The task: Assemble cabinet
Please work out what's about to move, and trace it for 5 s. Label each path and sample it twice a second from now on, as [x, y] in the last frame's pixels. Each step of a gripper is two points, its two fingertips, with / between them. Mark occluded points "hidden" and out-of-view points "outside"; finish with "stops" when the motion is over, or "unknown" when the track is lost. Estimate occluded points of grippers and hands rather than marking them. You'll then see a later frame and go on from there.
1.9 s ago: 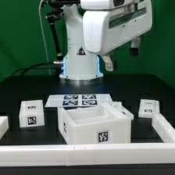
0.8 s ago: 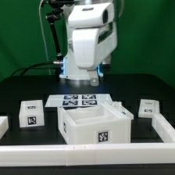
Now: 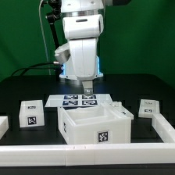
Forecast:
white cabinet body: [94, 125] [94, 125] [94, 125] [94, 125] [94, 125] [93, 125] [89, 125] [88, 125] [93, 127] [102, 128] [114, 129]
gripper: [89, 95]/[88, 84] [89, 99]/[87, 88] [94, 108]/[86, 96] [95, 111]/[86, 99] [94, 115]/[87, 102] [91, 110]/[88, 106] [89, 109]/[89, 108] [91, 108]/[91, 108] [100, 112]/[100, 111] [119, 112]/[119, 111] [124, 113]/[123, 113]

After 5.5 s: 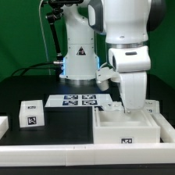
white cabinet body: [126, 129] [129, 129] [132, 129] [134, 129] stops
gripper: [129, 113]/[129, 113] [138, 113]/[137, 113] [136, 113]/[136, 112] [132, 110]/[129, 101] [127, 105]/[129, 92] [133, 99]/[138, 88] [140, 99]/[144, 89] [146, 101]/[150, 91] [150, 106]/[152, 96] [148, 110]/[151, 99] [148, 106]/[149, 103]

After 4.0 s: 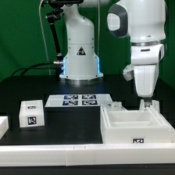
white cabinet door: [149, 109] [149, 109] [148, 109] [148, 109] [146, 106] [136, 95] [135, 96] [134, 96] [135, 99] [136, 100] [135, 101]
gripper: [150, 106]/[152, 96] [148, 110]/[151, 99] [148, 106]/[149, 103] [149, 105]/[149, 104] [147, 103]/[147, 102] [136, 89]/[136, 88] [132, 90]/[132, 90] [133, 91]/[133, 90] [135, 94]/[134, 93] [135, 95]/[134, 95] [134, 96]/[134, 95]

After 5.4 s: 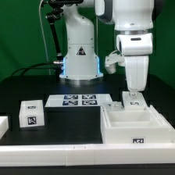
white cabinet door: [135, 101] [135, 101] [135, 101] [135, 100] [135, 100] [135, 100] [136, 99] [135, 99] [135, 100] [138, 103] [140, 105]
gripper: [134, 96]/[133, 95] [134, 96]/[134, 95] [134, 95]/[134, 94] [134, 95]/[134, 94] [134, 95]/[134, 94] [135, 94]/[134, 93] [135, 94]/[135, 93] [135, 93]/[134, 92] [133, 94]/[133, 93] [137, 98]/[137, 96] [139, 99]/[138, 98]

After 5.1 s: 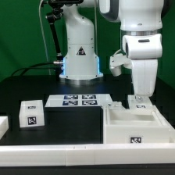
white cabinet door: [140, 105] [142, 111] [142, 115] [143, 117] [143, 118] [143, 117] stops
gripper: [140, 100]/[140, 99] [141, 105]/[141, 104] [142, 109]/[142, 108] [142, 113]/[142, 111] [143, 112]/[143, 110] [141, 105]/[140, 93] [136, 92]/[135, 81] [136, 93]/[134, 82] [133, 91]/[125, 81] [132, 92]/[123, 82] [123, 96]/[109, 86]

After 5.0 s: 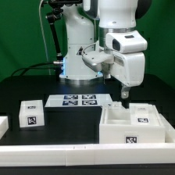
gripper: [123, 96]/[109, 86] [122, 102]/[108, 90] [121, 109]/[108, 96] [122, 110]/[109, 97] [118, 107]/[112, 100] [115, 103]/[115, 103] [115, 103]/[115, 103] [114, 99]/[114, 98] [115, 101]/[112, 99] [121, 107]/[109, 96] [121, 111]/[108, 98]

